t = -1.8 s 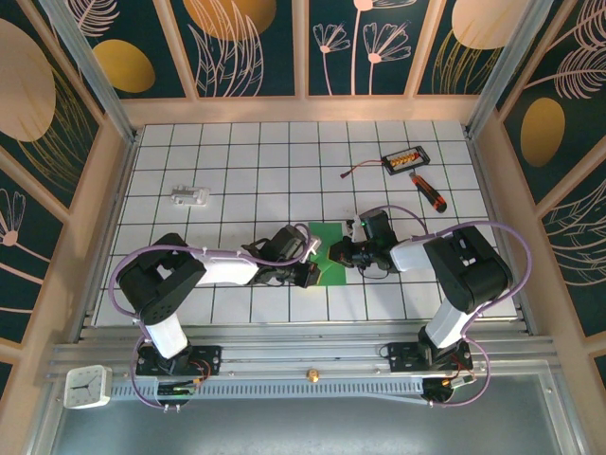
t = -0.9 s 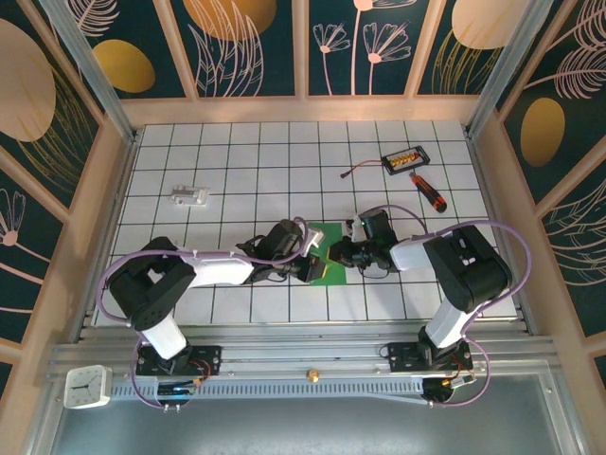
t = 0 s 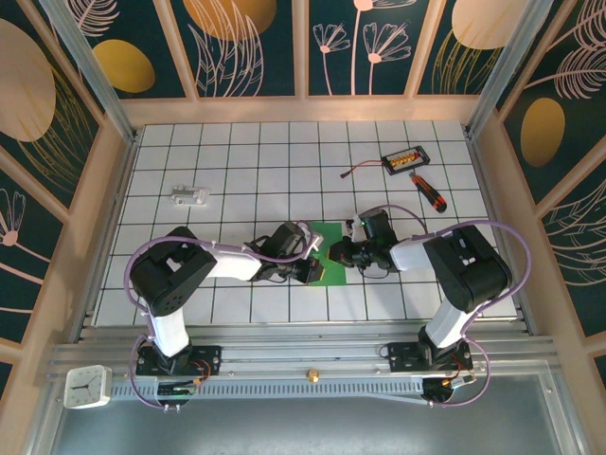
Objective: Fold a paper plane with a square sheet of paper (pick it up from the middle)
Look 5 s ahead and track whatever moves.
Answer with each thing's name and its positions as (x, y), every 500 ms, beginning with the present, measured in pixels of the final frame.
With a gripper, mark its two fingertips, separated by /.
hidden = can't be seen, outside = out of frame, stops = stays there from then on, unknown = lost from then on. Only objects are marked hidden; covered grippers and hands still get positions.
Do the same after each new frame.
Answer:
robot's left gripper: (321, 273)/(322, 273) (325, 274)/(325, 275) (324, 275)/(324, 275) (320, 279)/(320, 280) (312, 286)/(312, 287) (320, 273)/(320, 273) (317, 280)/(318, 280) stops
robot's right gripper: (328, 257)/(329, 257) (328, 257)/(329, 257) (328, 257)/(329, 257) (328, 257)/(329, 257) (328, 257)/(329, 257) (328, 257)/(328, 257) (328, 256)/(328, 257) (324, 254)/(324, 254) (319, 271)/(319, 271) (325, 262)/(325, 262) (334, 254)/(334, 254)

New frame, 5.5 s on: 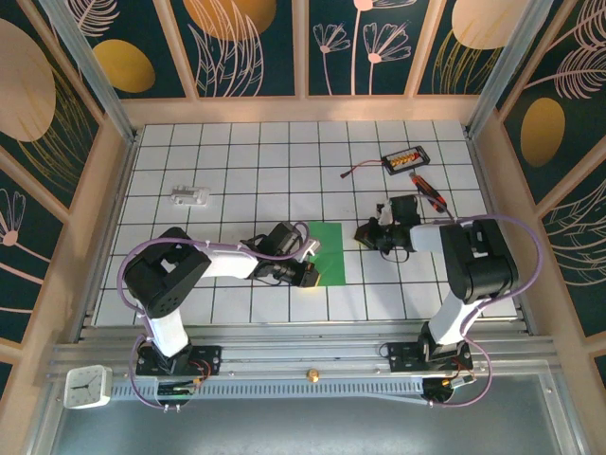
green paper: (327, 254) (324, 252) (322, 251) (322, 250) (321, 248) (321, 248) (321, 248) (321, 248) (323, 239) (337, 221) (319, 238)
robot's left gripper: (316, 281)/(316, 281) (317, 249)/(320, 249) (312, 255)/(312, 255) (312, 255)/(312, 255) (312, 255)/(312, 255) (312, 255)/(312, 255) (312, 255)/(313, 255) (312, 255)/(312, 255) (311, 252)/(322, 252) (271, 211)/(284, 207) (268, 232)/(278, 227)
robot's right gripper: (354, 238)/(354, 238) (342, 258)/(348, 260) (335, 272)/(346, 276) (331, 270)/(340, 274) (322, 263)/(331, 267) (326, 262)/(335, 266) (329, 257)/(337, 260) (331, 266)/(335, 268) (339, 261)/(339, 261) (341, 231)/(341, 231) (314, 277)/(315, 277)

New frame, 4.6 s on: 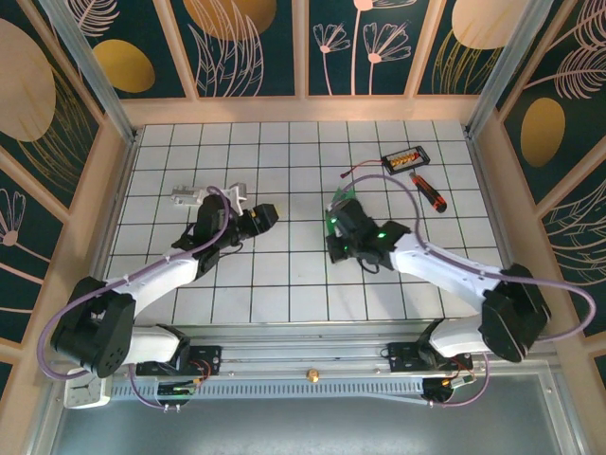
green paper: (341, 217) (314, 243) (310, 249) (310, 249) (313, 254) (315, 253) (315, 253) stops
robot's left gripper: (264, 216)/(277, 211) (271, 236)/(279, 232) (298, 232)/(303, 230) (305, 232)/(310, 231) (307, 237)/(311, 237) (309, 237)/(312, 236) (309, 237)/(311, 237) (309, 237)/(311, 237) (316, 239)/(317, 239) (316, 236)/(324, 236) (311, 228)/(320, 228)
robot's right gripper: (335, 242)/(335, 242) (313, 279)/(313, 279) (308, 280)/(309, 280) (307, 280)/(309, 278) (305, 275)/(309, 273) (308, 278)/(313, 275) (308, 274)/(314, 271) (310, 271)/(311, 271) (311, 268)/(312, 267) (315, 268)/(316, 268) (316, 272)/(316, 271)

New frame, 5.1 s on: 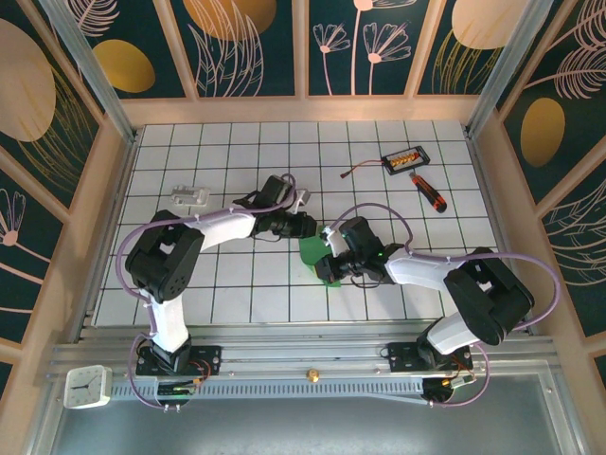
robot's right gripper: (315, 271)/(315, 271) (312, 269)/(312, 269) (314, 263)/(314, 263) (317, 258)/(318, 258) (319, 257)/(319, 257) stops

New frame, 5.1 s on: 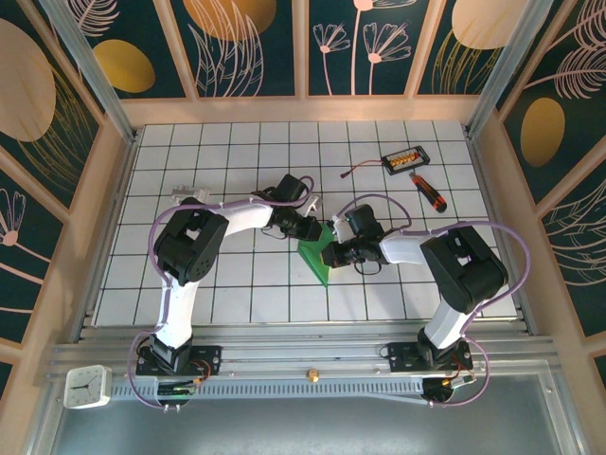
robot's left gripper: (313, 236)/(318, 237) (298, 220)/(306, 221) (311, 246)/(312, 245) (320, 273)/(320, 273) (326, 275)/(327, 275) (328, 276)/(328, 276) (327, 278)/(328, 278) (327, 280)/(327, 280) (328, 282)/(328, 282) (330, 286)/(331, 286) (328, 291)/(329, 291)

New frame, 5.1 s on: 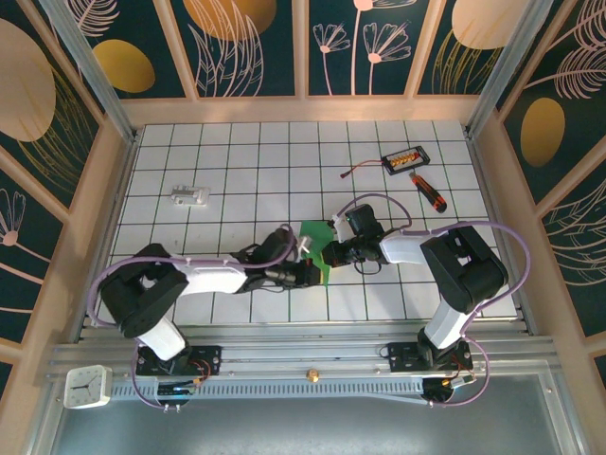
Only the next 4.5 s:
robot's left gripper: (322, 280)/(322, 280) (314, 255)/(315, 255) (314, 252)/(314, 251) (309, 255)/(310, 255) stops
robot's right gripper: (323, 259)/(324, 259) (323, 259)/(324, 258) (323, 259)/(324, 258) (323, 259)/(324, 259) (323, 258)/(324, 258) (329, 251)/(334, 250) (313, 274)/(314, 274) (316, 276)/(316, 276) (319, 281)/(319, 281) (324, 291)/(324, 290)

